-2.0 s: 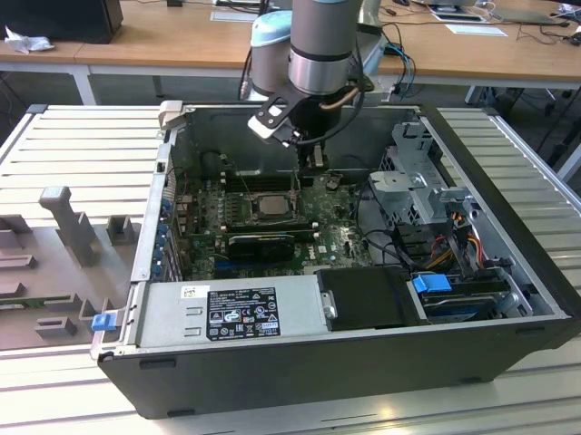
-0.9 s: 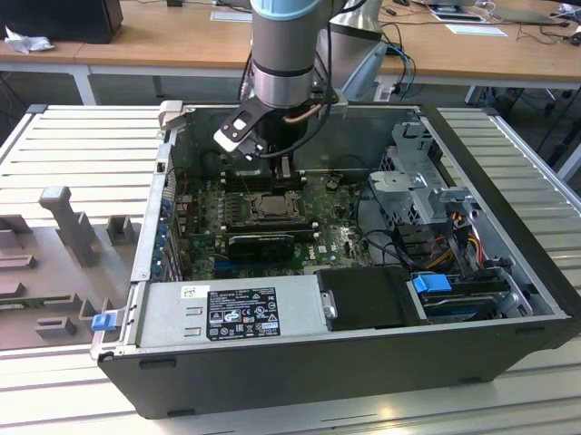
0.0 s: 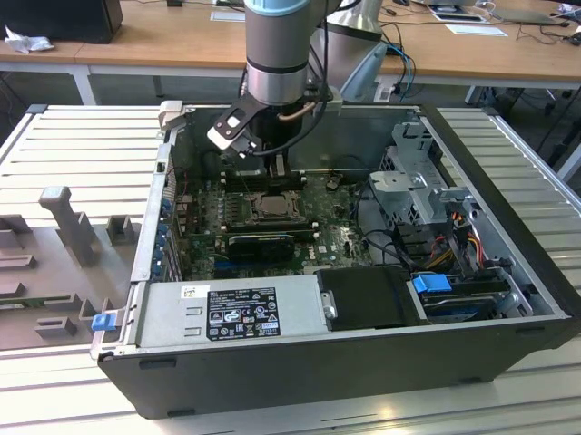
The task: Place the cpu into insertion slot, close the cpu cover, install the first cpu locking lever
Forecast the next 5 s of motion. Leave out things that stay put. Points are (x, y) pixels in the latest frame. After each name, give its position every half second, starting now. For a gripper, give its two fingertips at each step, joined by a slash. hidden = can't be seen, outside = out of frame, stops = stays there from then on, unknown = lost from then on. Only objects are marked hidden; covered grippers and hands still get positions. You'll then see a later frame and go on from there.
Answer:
gripper: (274, 204)/(274, 204) (274, 200)/(274, 200) (275, 196)/(274, 196) (275, 190)/(275, 190) (275, 185)/(275, 185) stops

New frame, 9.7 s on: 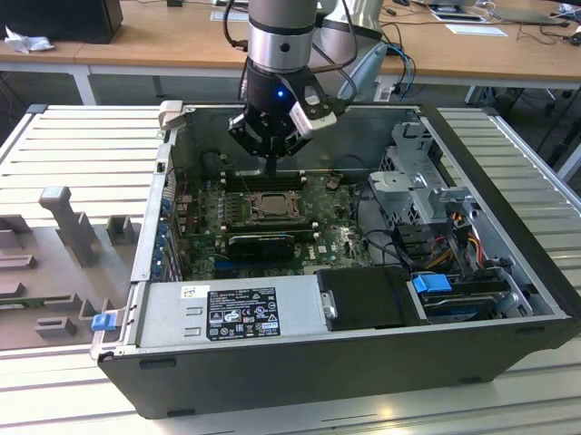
thin metal cpu locking lever: (243, 181) (243, 181) (243, 181) (243, 181) (243, 181) (243, 181) (244, 181) (250, 181) (260, 183) (269, 185) (269, 185)
gripper: (271, 187)/(270, 187) (258, 185)/(257, 185) (245, 189)/(244, 189) (229, 190)/(229, 190) (227, 191)/(226, 191) (227, 184)/(226, 184) (231, 182)/(231, 182) (246, 181)/(246, 181) (261, 181)/(260, 181) (265, 179)/(265, 179) (267, 185)/(267, 185)

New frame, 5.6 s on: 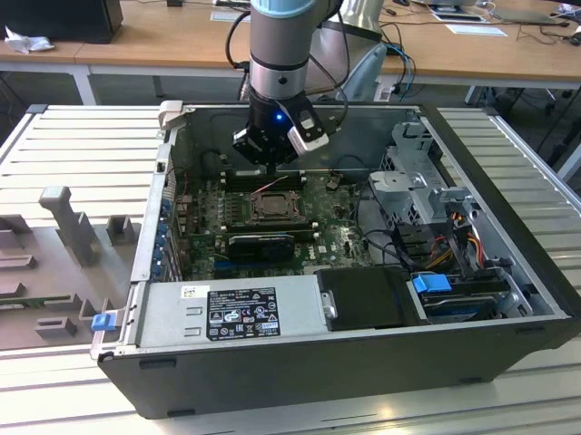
gripper: (270, 189)/(270, 189) (273, 190)/(273, 190) (278, 191)/(278, 191) (280, 193)/(279, 193) (281, 196)/(281, 196) (282, 198)/(281, 198) (282, 199)/(281, 199) (282, 200)/(281, 200) (282, 199)/(281, 199) stops

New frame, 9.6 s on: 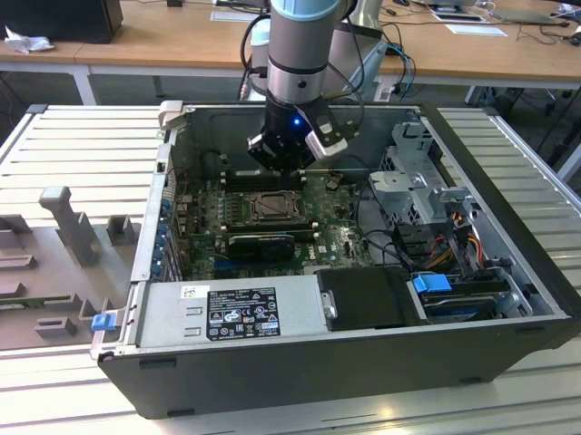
gripper: (284, 196)/(284, 196) (284, 196)/(284, 196) (284, 195)/(284, 195) (284, 194)/(284, 194) (285, 188)/(285, 188) (285, 190)/(285, 190) (287, 197)/(286, 197) (288, 204)/(287, 204) (287, 211)/(287, 211) (286, 216)/(286, 216) (280, 220)/(280, 220)

